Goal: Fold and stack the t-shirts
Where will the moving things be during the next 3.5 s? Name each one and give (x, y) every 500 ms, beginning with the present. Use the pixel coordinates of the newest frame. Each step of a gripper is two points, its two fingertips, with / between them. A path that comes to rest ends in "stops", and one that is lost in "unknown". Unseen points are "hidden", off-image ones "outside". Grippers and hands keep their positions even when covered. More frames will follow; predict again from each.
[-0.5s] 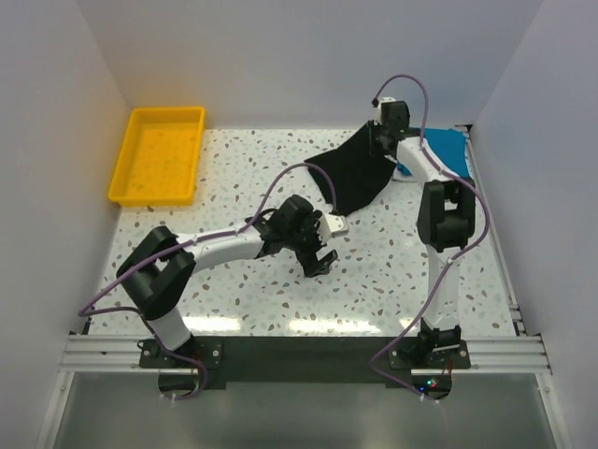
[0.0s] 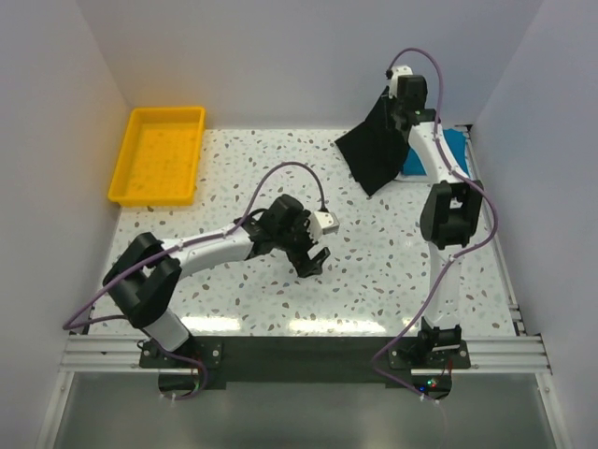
black t-shirt: (375, 147) (383, 140) (392, 134) (401, 127) (412, 135) (425, 136) (433, 149) (433, 149)
robot's left gripper: (309, 245)/(321, 271) (298, 237)/(311, 264) (297, 236)/(309, 263) (295, 240)/(307, 266) (295, 239)/(306, 266) (296, 237)/(308, 264) (277, 212)/(294, 233) (229, 157)/(252, 170)
robot's right gripper: (394, 119)/(395, 119) (403, 111)/(404, 111) (407, 106)/(408, 105) (413, 98)/(414, 98) (431, 110)/(432, 109) (446, 115)/(457, 113) (454, 126)/(486, 122) (425, 136)/(455, 131)

